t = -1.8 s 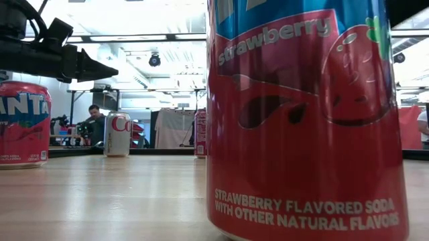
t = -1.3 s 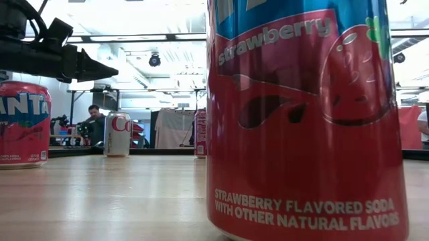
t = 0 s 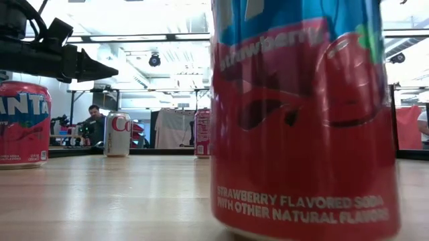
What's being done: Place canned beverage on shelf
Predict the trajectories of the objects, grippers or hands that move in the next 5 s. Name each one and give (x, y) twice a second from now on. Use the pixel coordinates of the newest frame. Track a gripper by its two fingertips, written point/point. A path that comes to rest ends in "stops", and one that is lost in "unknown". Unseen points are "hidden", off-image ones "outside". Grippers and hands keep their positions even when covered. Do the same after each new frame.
strawberry Fanta can: (301, 99) (294, 103) (288, 107) (282, 82) (277, 48) (275, 60) (274, 72) (273, 80) stops
robot's right gripper: outside/(305, 34) (219, 48)/(282, 91) (208, 76)/(257, 97) (254, 56)/(286, 63) (255, 42)/(277, 49) (255, 55)/(272, 61) (258, 72)/(274, 77) (263, 79)/(278, 83) (263, 79)/(279, 83) (262, 82)/(280, 86) (263, 77)/(284, 81)

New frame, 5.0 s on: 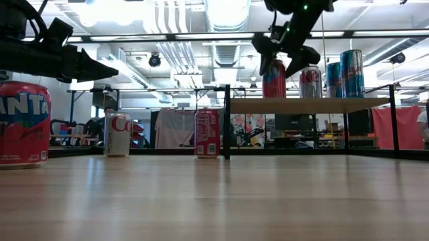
robot's right gripper: (263, 77)/(284, 81) (262, 78)/(288, 80) (264, 96)/(291, 99) (263, 95)/(290, 97) (267, 101)/(293, 101) (269, 99)/(291, 99) (271, 99)/(291, 97) (273, 100)/(293, 98) (275, 100)/(295, 99) stops

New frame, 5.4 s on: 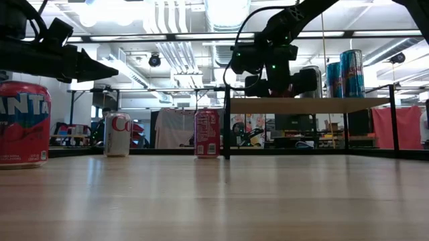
robot's right gripper: (274, 103)/(292, 102) (272, 103)/(293, 102) (269, 106)/(293, 105) (272, 101)/(297, 102) (277, 85)/(304, 90) (287, 71)/(315, 79) (289, 65)/(318, 75) (281, 38)/(303, 53) (272, 58)/(295, 69) (272, 59)/(297, 63) (278, 59)/(301, 65)

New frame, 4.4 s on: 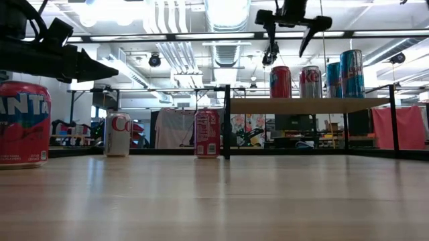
robot's right gripper: (275, 58)/(301, 62) (277, 59)/(301, 64) (274, 60)/(296, 66) (275, 62)/(297, 67) (271, 74)/(293, 78) (270, 75)/(292, 79) (268, 83)/(290, 86) (270, 84)/(291, 86) (270, 84)/(290, 86) (269, 82)/(287, 86) (269, 80)/(283, 86)

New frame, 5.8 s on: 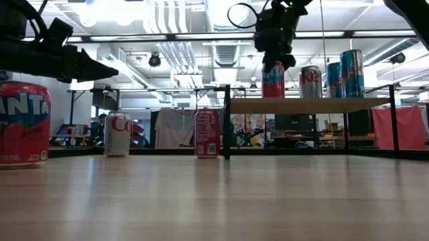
robot's right gripper: (270, 77)/(276, 84) (271, 74)/(272, 82) (278, 74)/(274, 82) (280, 75)/(275, 83) (281, 77)/(278, 85) (283, 60)/(290, 71) (274, 33)/(295, 50) (267, 35)/(294, 50) (269, 48)/(298, 56) (283, 47)/(315, 50) (269, 63)/(300, 66)

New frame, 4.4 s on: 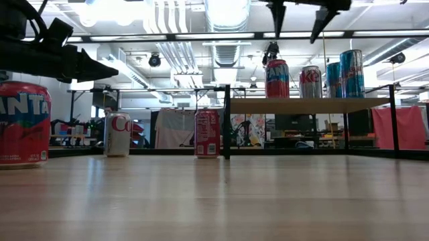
robot's right gripper: (281, 45)/(312, 49) (271, 60)/(302, 63) (270, 76)/(302, 78) (269, 87)/(301, 90) (270, 93)/(301, 95) (272, 92)/(302, 92) (268, 89)/(297, 87) (268, 91)/(296, 89) (268, 93)/(295, 90) (266, 93)/(293, 90) (269, 94)/(288, 92)

